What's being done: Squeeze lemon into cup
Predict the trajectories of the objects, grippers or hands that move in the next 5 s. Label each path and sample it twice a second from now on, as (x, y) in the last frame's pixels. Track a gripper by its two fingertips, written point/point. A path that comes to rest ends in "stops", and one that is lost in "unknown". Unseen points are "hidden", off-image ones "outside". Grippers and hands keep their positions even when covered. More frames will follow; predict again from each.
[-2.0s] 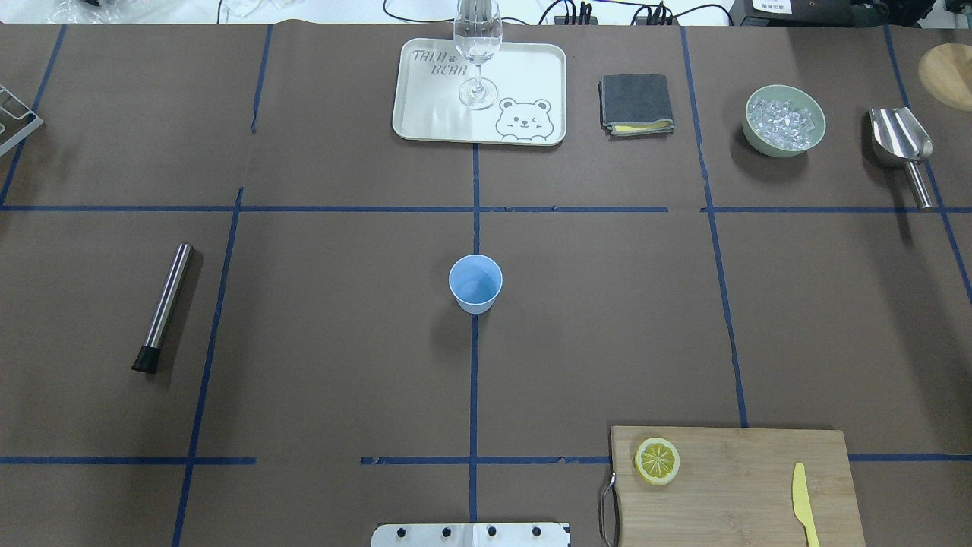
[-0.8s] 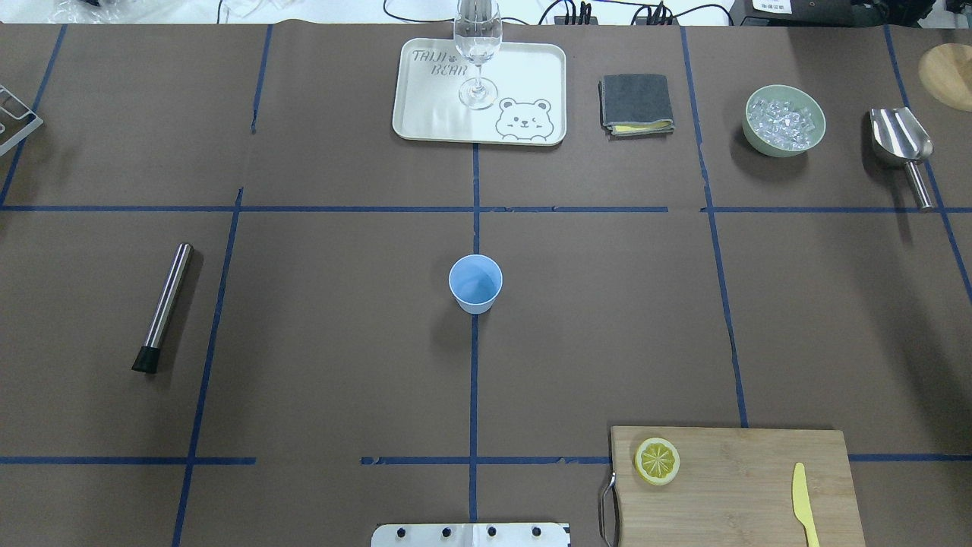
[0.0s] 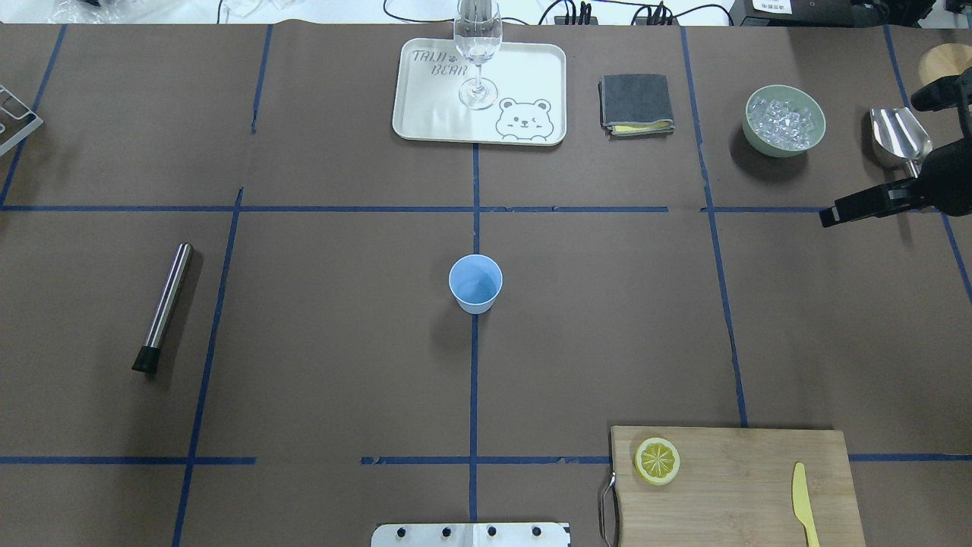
robot's right gripper: (817, 223)/(868, 213) (685, 317)/(744, 315) (632, 408)/(693, 407) (626, 450)/(687, 447) (633, 453)/(694, 449) (631, 458)/(692, 453) (630, 460)/(691, 455) (629, 458)/(688, 454) (628, 457)/(677, 453) stops

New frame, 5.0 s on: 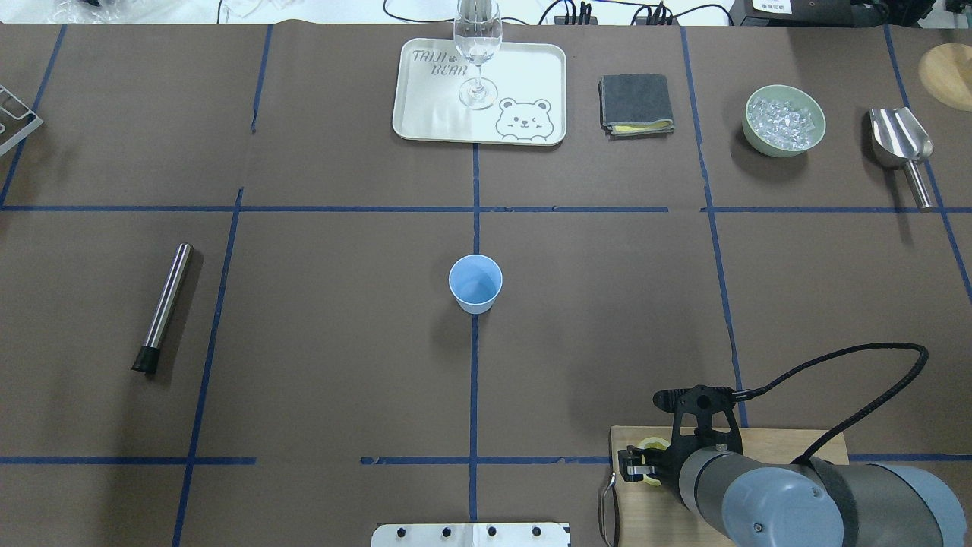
lemon slice: (656, 459) (655, 454) (654, 450) (653, 444) (657, 434) (613, 416) (567, 373) (519, 313) (478, 277) (465, 268) (471, 278)
robot's right gripper: (632, 453)/(674, 450) (633, 448)/(674, 446) (636, 443)/(672, 441) (635, 439)/(671, 438) (640, 428)/(677, 427) (599, 411)/(638, 412) (546, 367)/(587, 370) (502, 304)/(541, 307) (458, 266)/(494, 269) (447, 262)/(484, 266) (454, 271)/(493, 274)

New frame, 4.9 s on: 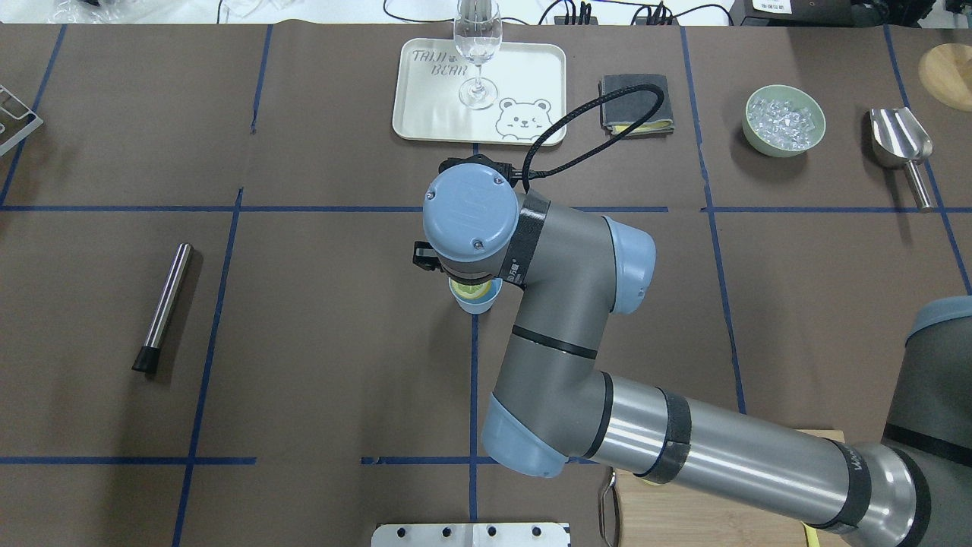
robot's left gripper: outside outside outside outside outside (25, 217)/(69, 217) (98, 245)/(141, 241) (159, 277)/(201, 275) (164, 268)/(206, 277) (155, 243)/(196, 254) (165, 240)/(205, 248)
robot's right gripper: (453, 270)/(492, 273) (455, 271)/(496, 275) (451, 272)/(500, 275) (500, 266)/(561, 262) (661, 219)/(718, 200) (893, 197)/(947, 173) outside outside stops

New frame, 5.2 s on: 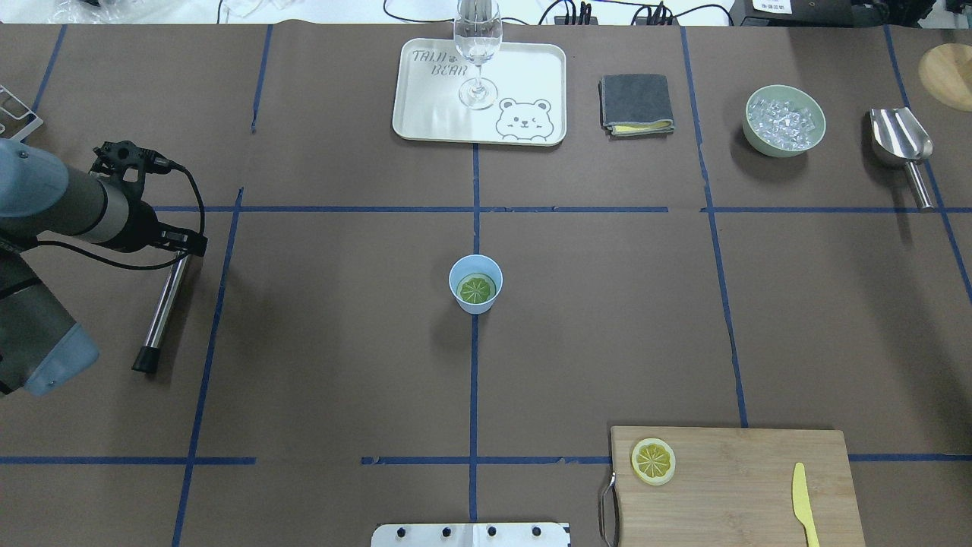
steel muddler with black tip: (164, 308) (164, 308) (164, 308) (164, 308) (164, 308) (164, 308) (164, 308) (163, 306) (177, 286) (229, 242) (306, 205)
robot's left gripper: (163, 241)/(202, 249) (162, 243)/(199, 251) (160, 248)/(194, 255) (160, 250)/(193, 257) (166, 251)/(192, 256) (171, 253)/(194, 259) (174, 257)/(195, 262) (176, 257)/(192, 261) (195, 236)/(210, 242) (258, 182)/(272, 193) (314, 135)/(325, 147)

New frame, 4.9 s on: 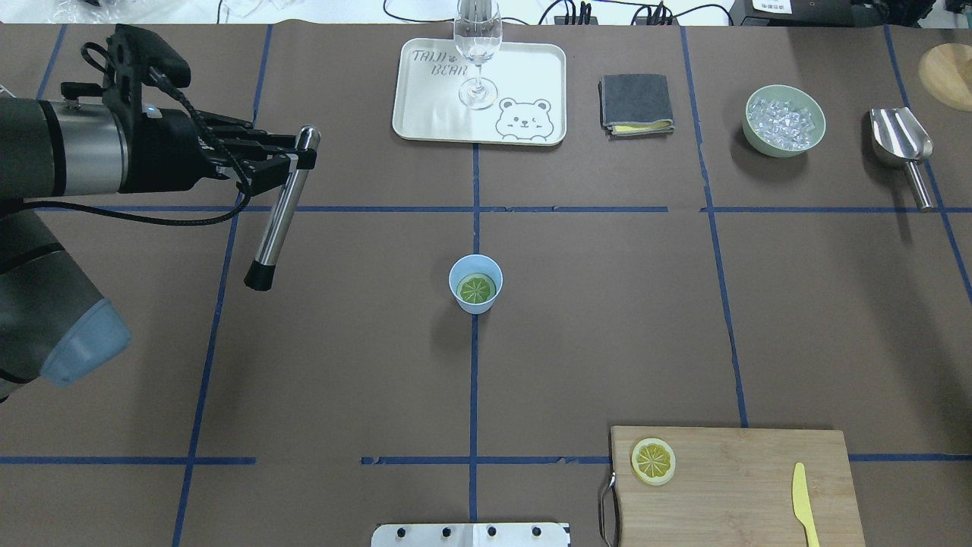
steel muddler with black tip: (282, 210) (402, 195) (481, 203) (469, 193) (469, 210) (469, 227) (469, 239) (468, 245) (472, 244) (476, 229) (469, 213)
robot's left gripper: (304, 145)/(316, 157) (421, 140)/(431, 155) (483, 148)/(495, 166) (464, 146)/(477, 163) (471, 185)/(483, 201) (473, 195)/(486, 211) (467, 199)/(480, 214) (467, 208)/(480, 222) (473, 202)/(486, 217) (477, 181)/(490, 197) (468, 169)/(481, 184)

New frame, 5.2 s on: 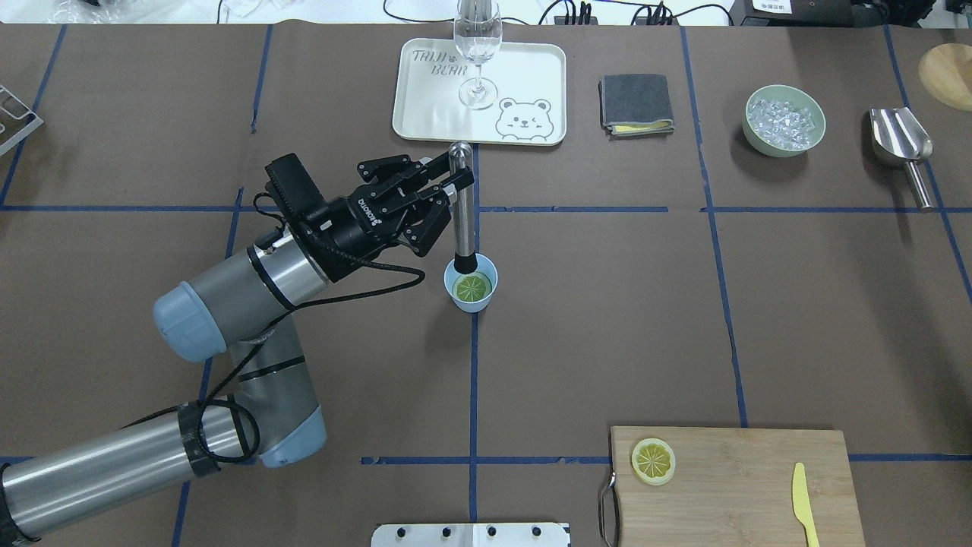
steel muddler with black tip: (463, 208) (417, 209) (322, 243) (250, 271) (203, 287) (176, 283) (149, 279) (144, 278) (150, 283) stops
robot's left gripper: (458, 158)/(471, 172) (428, 152)/(441, 163) (336, 187)/(350, 194) (262, 214)/(278, 219) (216, 234)/(234, 239) (189, 243)/(206, 248) (155, 228)/(173, 231) (147, 229)/(166, 231) (153, 234)/(171, 236) (161, 242)/(179, 244) (158, 241)/(182, 245)

